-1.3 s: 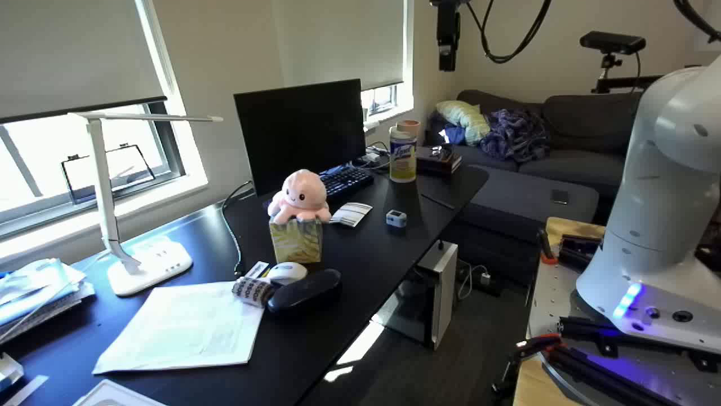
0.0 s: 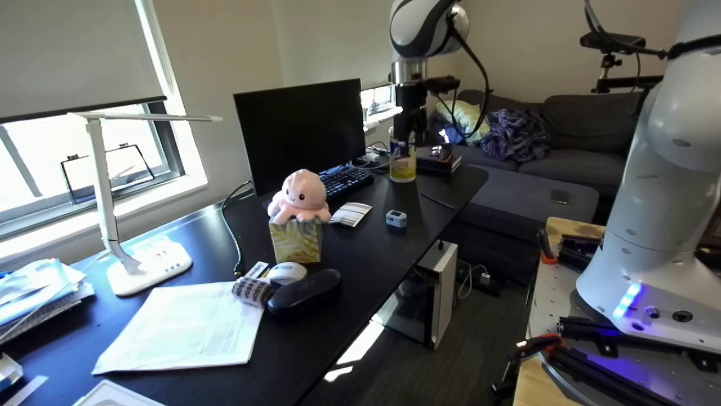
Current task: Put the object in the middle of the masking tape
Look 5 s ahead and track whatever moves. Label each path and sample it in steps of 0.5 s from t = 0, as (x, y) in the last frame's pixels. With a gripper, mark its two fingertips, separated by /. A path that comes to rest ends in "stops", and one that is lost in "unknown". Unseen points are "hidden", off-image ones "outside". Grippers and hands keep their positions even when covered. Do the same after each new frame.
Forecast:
small light blue box-shaped device: (397, 219) (397, 219) (397, 219) (397, 219) (397, 219) (407, 200) (421, 168) (423, 102) (412, 78) (418, 88) (421, 106)
gripper: (419, 147)/(406, 154) (418, 181)/(405, 191) (413, 197)/(400, 210) (407, 206)/(393, 218) (401, 214)/(390, 224) (400, 216)/(394, 221) (425, 170)/(418, 173) (427, 96)/(419, 97) (416, 80)/(407, 81) (422, 92)/(413, 92) (425, 109)/(416, 110)

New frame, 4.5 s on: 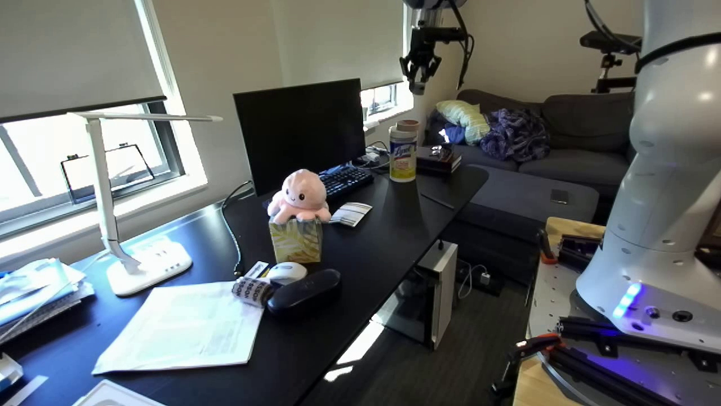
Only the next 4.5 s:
small light blue box-shaped device: (418, 87) (421, 105) (415, 111) (409, 117) (408, 121) stops
gripper: (422, 90)/(412, 91) (426, 109)/(417, 109) (418, 110)/(408, 110) (413, 121)/(404, 121) (414, 120)/(400, 120) (419, 101)/(396, 101) (426, 79)/(405, 82) (433, 76)/(416, 81) (428, 98)/(415, 103) (423, 115)/(407, 122)

